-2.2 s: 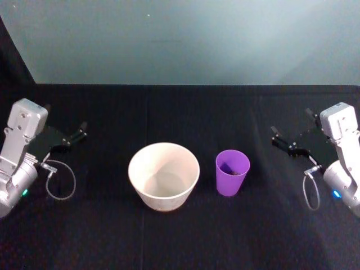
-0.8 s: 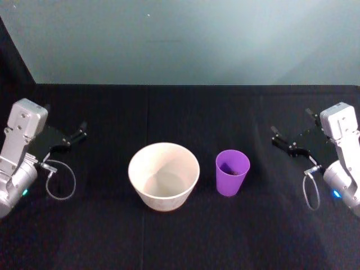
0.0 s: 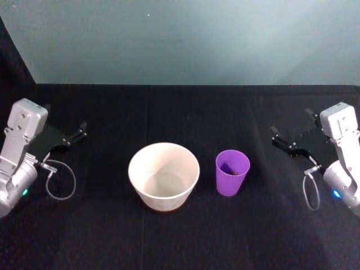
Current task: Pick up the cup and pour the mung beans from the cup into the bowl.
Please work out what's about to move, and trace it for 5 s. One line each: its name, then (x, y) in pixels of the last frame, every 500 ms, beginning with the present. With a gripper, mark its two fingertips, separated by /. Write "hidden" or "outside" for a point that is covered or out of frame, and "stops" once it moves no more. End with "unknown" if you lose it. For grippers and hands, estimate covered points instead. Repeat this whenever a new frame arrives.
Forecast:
purple cup: (232, 172) (232, 172) (232, 172) (232, 172) (232, 172) (232, 172) (232, 172) (232, 172) (231, 170) (237, 146) (238, 132)
robot's right gripper: (274, 131)/(306, 113) (274, 131)/(306, 113) (276, 137)/(309, 120) (269, 170)/(300, 153) (241, 190)/(271, 171) (225, 186)/(255, 167) (217, 180)/(246, 162) (212, 177)/(241, 158) (213, 174)/(235, 160) (220, 146)/(242, 133) (219, 132)/(242, 118)

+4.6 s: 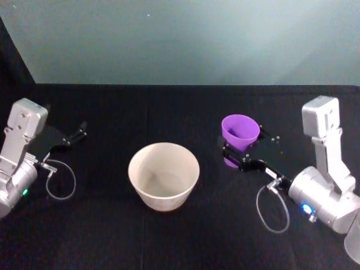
purple cup: (238, 140) (238, 130) stops
robot's right gripper: (220, 141)/(242, 128) (219, 132)/(242, 118) stops

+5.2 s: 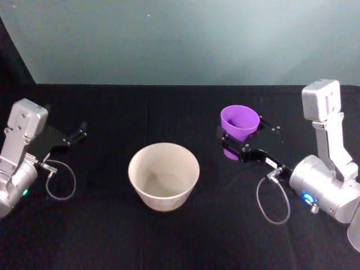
purple cup: (238, 130) (228, 130) (218, 129) (209, 129) (202, 134) (196, 138) (190, 141) (187, 143) (184, 144) stops
robot's right gripper: (219, 133)/(242, 119) (215, 132)/(237, 114) (207, 136)/(225, 113) (196, 138)/(212, 112) (190, 143)/(201, 115) (185, 150)/(192, 122) (181, 153)/(182, 125) (179, 155)/(177, 128) (178, 156)/(173, 130) (177, 156)/(170, 131) (178, 156)/(170, 132)

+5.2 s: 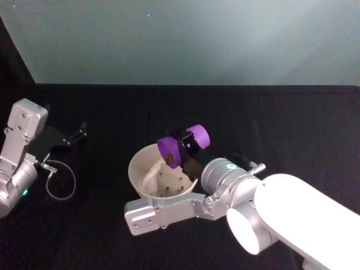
purple cup: (182, 146) (182, 146) (181, 146) (181, 146) (181, 146) (182, 145) (182, 145) (181, 144) (180, 143) (178, 142) (177, 139)
mung beans: (174, 157) (172, 161) (169, 164) (168, 168) (166, 173) (165, 177) (164, 179) (164, 181) stops
robot's right gripper: (179, 157)/(170, 132) (179, 157)/(170, 133) (178, 157)/(168, 133) (177, 157)/(168, 133) (178, 157)/(168, 133) (179, 156)/(169, 132) (179, 156)/(168, 133) (179, 155)/(167, 133) (179, 154)/(166, 133) (180, 152)/(162, 133) (181, 147)/(159, 133)

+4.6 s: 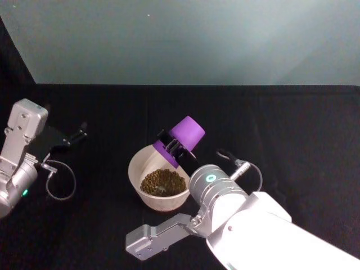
purple cup: (178, 141) (177, 139) (180, 131) (198, 118) (215, 118) (223, 138) (229, 156) (229, 162) stops
robot's right gripper: (181, 151)/(162, 133) (181, 146)/(159, 133) (178, 141)/(162, 121) (189, 127)/(197, 99) (202, 125)/(222, 102) (206, 145)/(225, 127) (212, 161)/(228, 144) (212, 167)/(229, 148) (214, 148)/(238, 123) (216, 112)/(246, 88) (256, 105)/(289, 90)

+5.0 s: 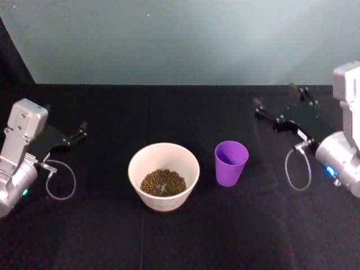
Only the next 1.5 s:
robot's right gripper: (256, 105)/(289, 90) (265, 129)/(297, 119) stops

